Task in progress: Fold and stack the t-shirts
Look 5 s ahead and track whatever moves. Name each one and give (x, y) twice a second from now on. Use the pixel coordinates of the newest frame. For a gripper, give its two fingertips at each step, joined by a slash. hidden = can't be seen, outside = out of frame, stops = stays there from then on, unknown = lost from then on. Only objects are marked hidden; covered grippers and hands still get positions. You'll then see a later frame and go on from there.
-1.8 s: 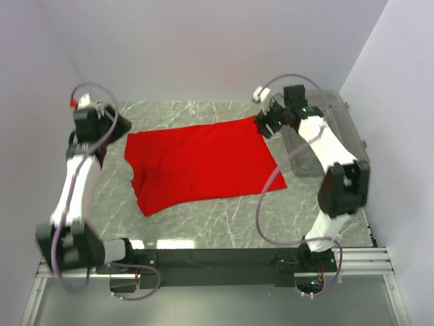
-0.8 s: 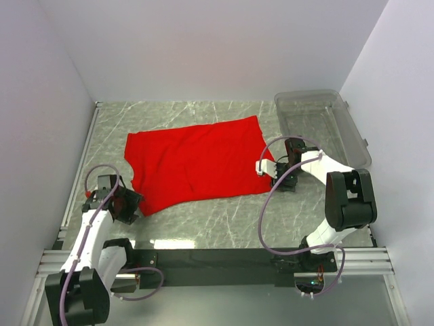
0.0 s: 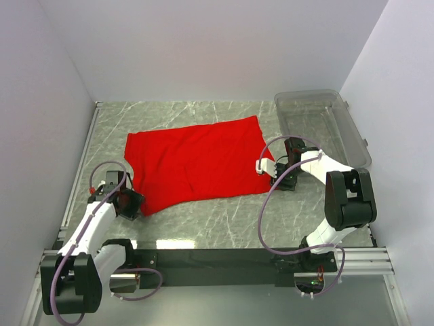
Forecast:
red t-shirt: (201, 164) (201, 164) (201, 164) (201, 164) (201, 164) (201, 164) (199, 158) (193, 141) (191, 134) (195, 162) (199, 182)
robot's left gripper: (139, 213)/(144, 202) (140, 210)/(143, 203) (143, 218)/(146, 211) (142, 219)/(145, 212) (144, 213)/(148, 207) (146, 202)/(146, 202) (144, 190)/(144, 190) (118, 133)/(118, 133) (52, 91)/(52, 90) (80, 94)/(81, 94) (140, 137)/(140, 137)
robot's right gripper: (282, 190)/(282, 179) (281, 190)/(282, 180) (281, 190)/(281, 180) (280, 189)/(281, 179) (280, 189)/(281, 179) (280, 187)/(281, 183) (277, 171)/(277, 171) (285, 103)/(285, 103) (327, 46)/(327, 46) (302, 74)/(302, 74) (274, 116)/(274, 116)

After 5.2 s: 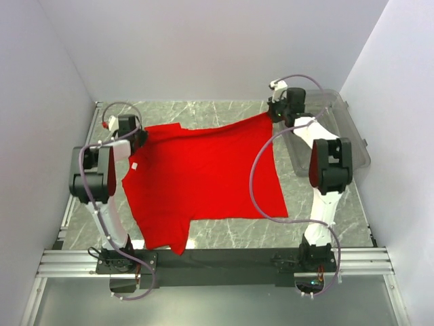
red t-shirt: (201, 177) (200, 161) (200, 160) (200, 160) (199, 159) (198, 159) (198, 161) stops
robot's left gripper: (146, 134)/(146, 134) (149, 114)/(149, 114) (150, 111)/(150, 111) (147, 111)/(148, 110) (147, 104)/(147, 103) (145, 109)/(145, 108) (145, 118)/(145, 117) (144, 115)/(144, 115) (143, 118)/(143, 117) (143, 124)/(143, 123) (143, 127)/(143, 127)
robot's right gripper: (267, 112)/(267, 112) (270, 99)/(270, 99) (269, 101)/(269, 101) (268, 101)/(268, 101) (268, 101)/(268, 101) (265, 101)/(265, 101) (266, 108)/(266, 108) (267, 112)/(267, 112) (268, 113)/(268, 113) (268, 114)/(268, 114) (268, 116)/(268, 116)

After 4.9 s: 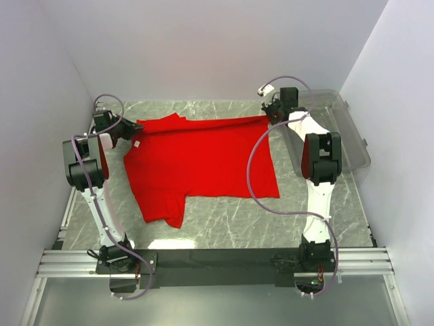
robot's left gripper: (143, 126)/(143, 126) (142, 128)/(142, 128) (142, 127)/(142, 126) (141, 126)/(141, 125) (140, 123)/(140, 123) (139, 127)/(141, 122) (123, 112)/(130, 103) (145, 117)/(149, 109) (149, 115)/(154, 107) (147, 121)/(154, 113) (144, 119)/(154, 113)
robot's right gripper: (268, 116)/(268, 116) (266, 121)/(266, 121) (266, 123)/(266, 123) (266, 126)/(266, 126) (265, 128)/(265, 128) (263, 137)/(265, 133) (260, 133)/(263, 124) (252, 133)/(256, 125) (251, 141)/(256, 133) stops

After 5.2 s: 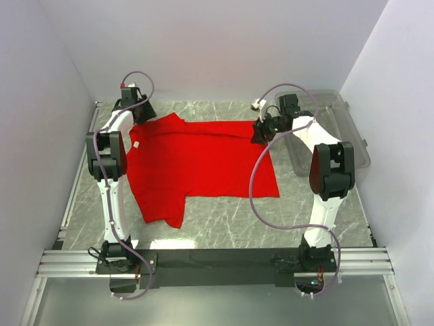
robot's left gripper: (146, 119)/(156, 114) (154, 119)/(155, 118) (154, 116)/(154, 116) (148, 115)/(153, 113) (141, 126)/(147, 123) (145, 127)/(150, 124) (149, 125)/(149, 125) (151, 130)/(151, 130) (153, 138)/(153, 138) (148, 145)/(155, 143) (137, 118)/(145, 113)

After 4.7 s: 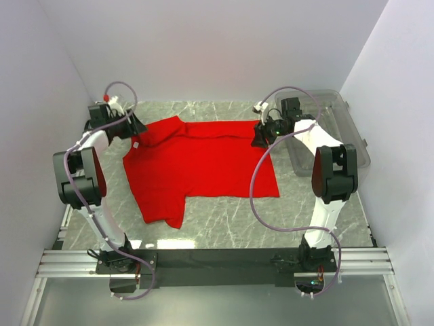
robot's left gripper: (138, 131)/(148, 128) (142, 122)/(150, 116) (142, 127)/(150, 121) (146, 125)/(151, 122) (152, 122)/(152, 122) (155, 116)/(155, 116) (165, 146)/(165, 146) (173, 154)/(173, 154) (158, 155)/(170, 157) (155, 144)/(167, 140) (159, 144)/(168, 141)

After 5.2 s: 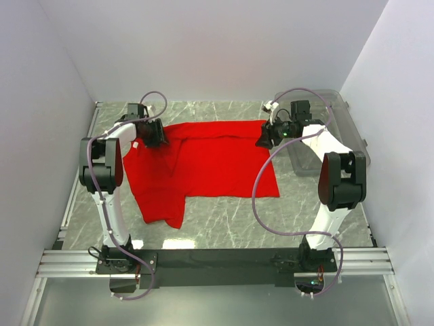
robot's left gripper: (161, 145)/(169, 143) (164, 146)/(165, 146) (170, 144)/(170, 144) (189, 158)/(192, 157) (144, 129)/(159, 125) (134, 134)/(142, 127) (134, 129)/(140, 123) (137, 130)/(142, 124) (139, 126)/(141, 123) (138, 124)/(138, 124) (134, 118)/(134, 118)
robot's right gripper: (256, 144)/(260, 138) (256, 144)/(261, 138) (257, 143)/(262, 137) (258, 142)/(264, 135) (259, 142)/(264, 135) (259, 142)/(264, 135) (263, 136)/(269, 129) (267, 136)/(272, 127) (264, 136)/(269, 127) stops

